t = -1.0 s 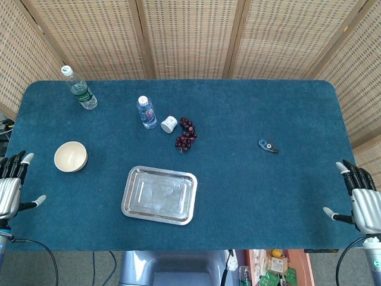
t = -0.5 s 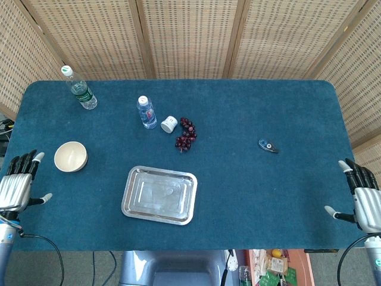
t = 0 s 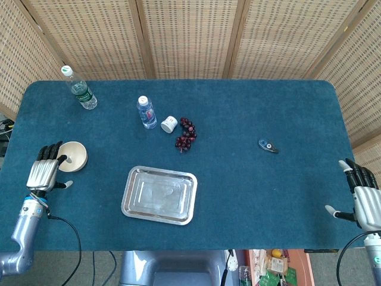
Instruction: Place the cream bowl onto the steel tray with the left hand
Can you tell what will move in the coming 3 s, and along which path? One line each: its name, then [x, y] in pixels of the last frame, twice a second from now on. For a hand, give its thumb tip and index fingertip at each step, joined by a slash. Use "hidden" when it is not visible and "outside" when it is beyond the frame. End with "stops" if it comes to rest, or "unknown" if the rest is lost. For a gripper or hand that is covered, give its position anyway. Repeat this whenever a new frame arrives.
cream bowl: [71, 157] [71, 157] [74, 154] [100, 161] [147, 190] [164, 202] [163, 201]
left robot hand: [71, 182]/[70, 161] [73, 177]/[72, 164] [75, 171]/[73, 167] [98, 179]/[98, 175] [137, 205]/[139, 200] [144, 212]/[152, 196] [118, 200]/[129, 159]

